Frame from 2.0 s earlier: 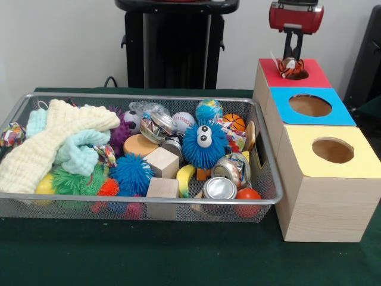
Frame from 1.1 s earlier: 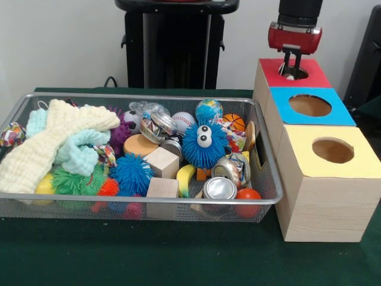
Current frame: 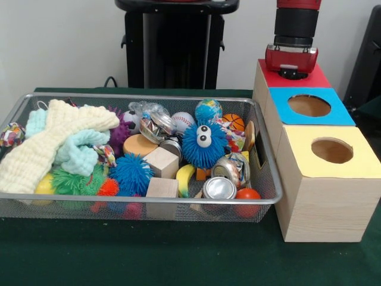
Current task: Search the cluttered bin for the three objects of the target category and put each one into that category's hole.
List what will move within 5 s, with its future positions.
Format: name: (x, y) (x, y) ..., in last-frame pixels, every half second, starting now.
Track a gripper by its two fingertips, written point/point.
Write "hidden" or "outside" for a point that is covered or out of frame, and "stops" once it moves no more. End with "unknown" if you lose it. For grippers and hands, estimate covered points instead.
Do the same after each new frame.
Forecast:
gripper: (291, 103)/(280, 101) (291, 103)/(279, 101) (291, 103)/(279, 101) (291, 103)/(279, 101) (290, 102)/(281, 101) (288, 102)/(288, 102) (287, 101)/(287, 101) (286, 88)/(286, 88) (291, 64)/(291, 64) (289, 63)/(289, 63) (287, 63)/(287, 63)

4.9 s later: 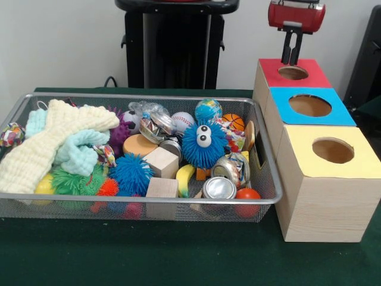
gripper: (287, 63)/(287, 63) (283, 62)/(283, 62) (266, 58)/(266, 58) (244, 57)/(244, 57) (223, 61)/(223, 61) (204, 69)/(204, 69) (175, 84)/(175, 84) (161, 89)/(161, 89) (165, 88)/(165, 88) (166, 78)/(166, 78) (145, 64)/(145, 64)

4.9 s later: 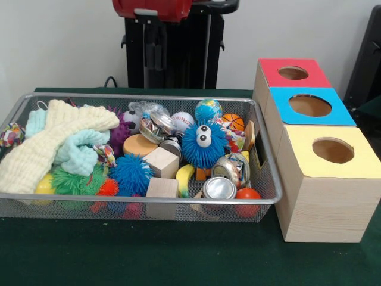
green spiky ball: (73, 184) (73, 184) (73, 184) (73, 184) (73, 184) (73, 184) (73, 184) (75, 184) (77, 184) (76, 183) (80, 180)
gripper: (149, 65)/(149, 65) (123, 60)/(123, 60) (98, 59)/(98, 59) (105, 58)/(105, 58) (103, 77)/(103, 77) (47, 120)/(47, 120) (51, 159)/(51, 159) (101, 180)/(101, 180) (106, 184)/(106, 184) (102, 186)/(102, 186) (110, 187)/(110, 187)

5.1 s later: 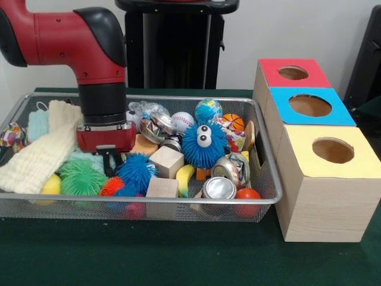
cream cloth: (48, 147) (51, 147) (58, 147) (62, 147) (66, 147) (66, 147) (64, 148) stops
mint cloth: (71, 145) (74, 144) (76, 142) (79, 140) (81, 139) stops
green spiky ball: (82, 180) (87, 179) (93, 177) (97, 176) (99, 176) (99, 176) (97, 177) stops
blue spiky ball: (137, 173) (141, 171) (145, 169) (148, 167) (149, 164) (149, 163) (148, 164) stops
wooden cube: (167, 162) (170, 161) (173, 161) stops
gripper: (112, 186)/(112, 186) (119, 180)/(119, 180) (123, 176)/(123, 176) (128, 170)/(128, 170) (134, 162)/(134, 162) (140, 155)/(140, 155) (149, 135)/(149, 135) (145, 109)/(145, 109) (123, 104)/(123, 104) (118, 105)/(118, 105) (109, 105)/(109, 105)

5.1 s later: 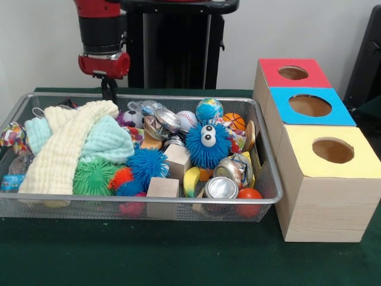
cream cloth: (62, 149) (62, 149) (61, 149) (60, 150) (59, 150) (57, 149) (58, 152) (67, 165) (65, 184) stops
mint cloth: (83, 140) (83, 140) (82, 141) (81, 141) (80, 142) (79, 142) (76, 143) (73, 142) (77, 163) stops
green spiky ball: (95, 178) (95, 178) (95, 179) (94, 180) (92, 181) (91, 181) (90, 181) (93, 182) (89, 185) stops
gripper: (108, 105)/(108, 105) (109, 111)/(109, 111) (111, 131)/(111, 131) (101, 138)/(101, 138) (91, 134)/(91, 134) (81, 123)/(81, 123) (65, 118)/(65, 118) (77, 139)/(77, 139) (106, 163)/(106, 163) (121, 176)/(121, 176) (94, 154)/(94, 154)

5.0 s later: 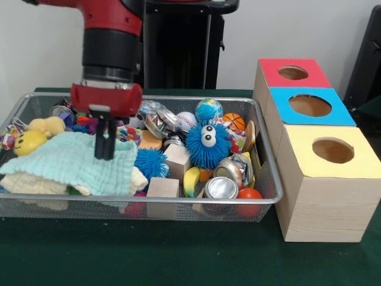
gripper: (95, 154)/(95, 154) (37, 104)/(37, 104) (31, 96)/(31, 96) (67, 110)/(67, 110) (80, 111)/(75, 110) (77, 112)/(61, 106) (69, 110)/(54, 104) (68, 108)/(55, 100) (48, 107)/(41, 98) (36, 111)/(31, 101) (26, 125)/(23, 116)

